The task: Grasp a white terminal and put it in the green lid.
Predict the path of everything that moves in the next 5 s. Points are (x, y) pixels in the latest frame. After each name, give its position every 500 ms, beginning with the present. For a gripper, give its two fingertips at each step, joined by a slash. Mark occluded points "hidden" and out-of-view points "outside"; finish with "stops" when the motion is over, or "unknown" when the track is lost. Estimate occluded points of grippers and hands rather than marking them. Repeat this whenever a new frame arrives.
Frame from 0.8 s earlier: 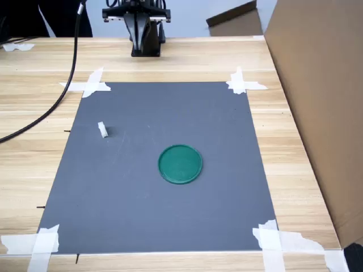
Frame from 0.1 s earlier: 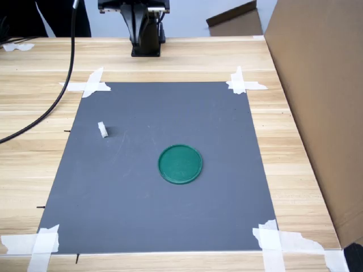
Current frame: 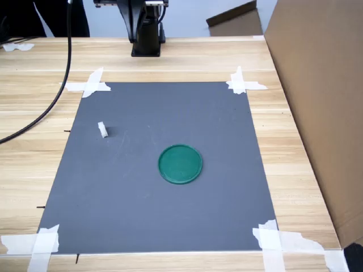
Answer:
white terminal block: (103, 130) (103, 130) (103, 130) (103, 130) (103, 130) (103, 130) (103, 130) (103, 130) (103, 130) (113, 128) (144, 135)
gripper: (135, 44)/(135, 44) (127, 51)/(127, 51) (123, 58)/(105, 58) (128, 51)/(94, 59) (115, 79)/(86, 91) (116, 93)/(92, 106) (125, 102)/(101, 115) (109, 111)/(83, 121) (112, 123)/(91, 132) (104, 126)/(99, 129) (144, 122)/(140, 125)

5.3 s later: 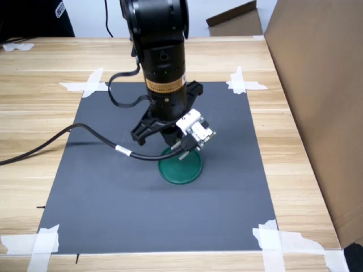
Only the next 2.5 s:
white terminal block: (178, 147) (179, 160) (175, 158) stops
gripper: (175, 140)/(171, 144) (177, 154)/(173, 157) (185, 139)/(163, 159) (175, 110)/(163, 115) (134, 64)/(133, 64) (133, 53)/(133, 53)

